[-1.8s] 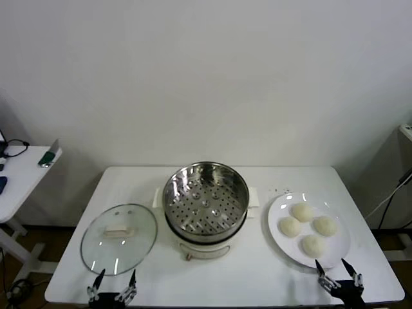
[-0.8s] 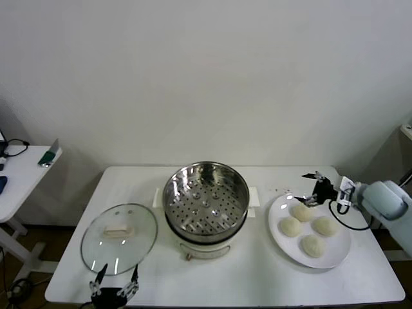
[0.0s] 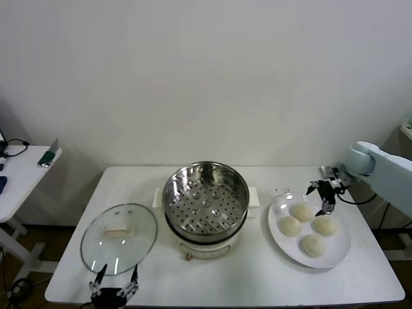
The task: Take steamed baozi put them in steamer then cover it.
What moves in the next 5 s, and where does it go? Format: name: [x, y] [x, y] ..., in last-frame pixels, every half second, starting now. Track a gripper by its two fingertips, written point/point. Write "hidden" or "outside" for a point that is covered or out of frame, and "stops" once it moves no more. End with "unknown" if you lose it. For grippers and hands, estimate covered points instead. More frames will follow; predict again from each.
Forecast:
white baozi: [302, 212] [302, 212] [301, 212] [289, 184] [270, 169] [242, 176] [214, 182] [203, 185] stops
robot's left gripper: [106, 263]/[135, 263] [106, 263]/[136, 263] [106, 263]/[136, 263] [108, 263]/[137, 263] [109, 259]/[139, 261] [110, 254]/[139, 256] [110, 255]/[139, 256] [111, 254]/[140, 256] stops
robot's right gripper: [310, 197]/[318, 218] [305, 202]/[311, 222] [303, 205]/[307, 220] [295, 179]/[301, 194] [237, 154]/[253, 166] [207, 175]/[225, 180] [198, 182]/[215, 185] [196, 177]/[219, 181] [240, 160]/[260, 176] [288, 191]/[298, 214] [294, 212]/[300, 234]

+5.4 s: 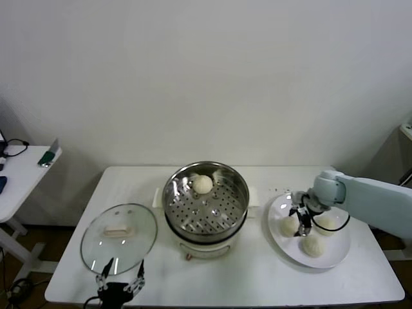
white baozi: [290, 227] [288, 221] [263, 174] [221, 186] [186, 196] [185, 199] stops
robot's right gripper: [291, 218]/[295, 236] [289, 209]/[292, 223] [254, 164]/[257, 179] [203, 174]/[205, 190] [188, 190]/[190, 205] [188, 189]/[190, 211] [221, 175]/[226, 198] [293, 195]/[301, 220] [313, 224]/[322, 250] [316, 233]/[323, 258] [312, 233]/[317, 257]

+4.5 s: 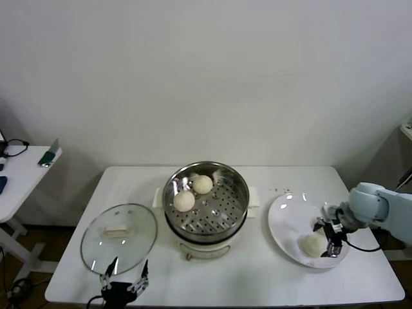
white baozi: [313, 245] [310, 239] [307, 232] [272, 206] [222, 181] [209, 207] [208, 223] stops
robot's right gripper: [316, 233]/[323, 258] [312, 233]/[317, 257] [307, 231]/[313, 251] [270, 175]/[283, 193] [208, 180]/[228, 190] [199, 211]/[221, 216] [199, 223]/[221, 226] [194, 213]/[221, 218] [232, 172]/[257, 185] [306, 175]/[322, 196] [329, 204]/[340, 227]

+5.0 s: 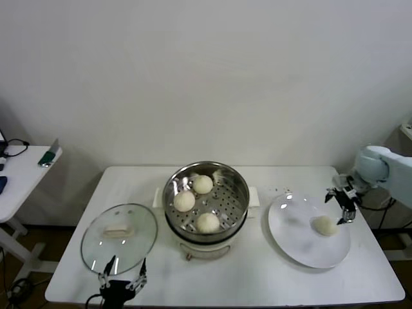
white baozi: [325, 225] [324, 223] [323, 222] [298, 195] [257, 167] [224, 177] [225, 186] [225, 194] [225, 201] stops
robot's left gripper: [114, 255]/[144, 256] [113, 255]/[143, 256] [115, 255]/[144, 257] [117, 256]/[146, 258] [117, 253]/[146, 256] [114, 251]/[143, 253] [113, 251]/[142, 253] [113, 250]/[142, 252] [116, 248]/[145, 251] [111, 238]/[139, 242] [98, 225]/[127, 231]
robot's right gripper: [329, 204]/[340, 227] [327, 213]/[335, 235] [325, 215]/[330, 234] [308, 189]/[314, 207] [250, 153]/[256, 173] [224, 172]/[230, 191] [225, 187]/[232, 205] [225, 189]/[234, 210] [220, 173]/[226, 196] [238, 129]/[226, 148] [292, 134]/[272, 147]

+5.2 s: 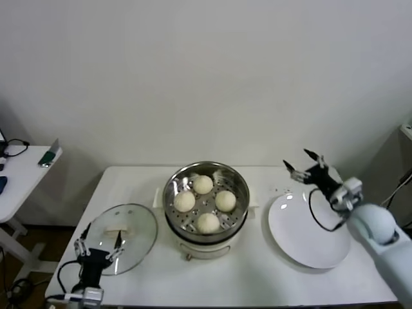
glass lid with white handle: [119, 239] [119, 239] [119, 239] [119, 239] [119, 239] [117, 235] [103, 215] [108, 192] [137, 186] [171, 190] [204, 193]
robot's left gripper: [91, 223]/[120, 230] [87, 222]/[109, 234] [101, 224]/[113, 237] [107, 219]/[115, 232] [109, 217]/[113, 226] [110, 217]/[111, 219] [95, 202]/[96, 203] [87, 168]/[89, 169] [130, 163]/[131, 165] [174, 164]/[175, 166] [199, 168]/[200, 170]
robot's right gripper: [306, 152]/[284, 163] [317, 222]/[294, 229] [325, 243]/[300, 247] [330, 249]/[303, 251] [330, 252]/[304, 254] [331, 252]/[304, 254] [332, 251]/[305, 254] [330, 247]/[303, 250] [326, 245]/[300, 248] [327, 242]/[301, 245] [330, 243]/[304, 246]

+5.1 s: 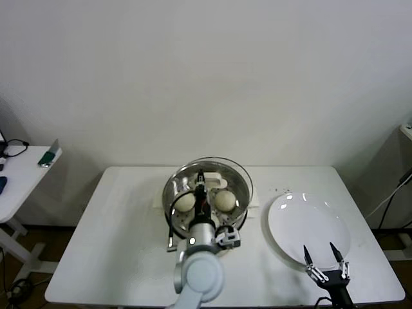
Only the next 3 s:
robot's left gripper: [201, 169]/[201, 171] [201, 175]/[201, 177] [201, 176]/[201, 178] [205, 172]/[207, 182] [185, 174]/[197, 193] [128, 186]/[153, 199] [100, 214]/[129, 220]

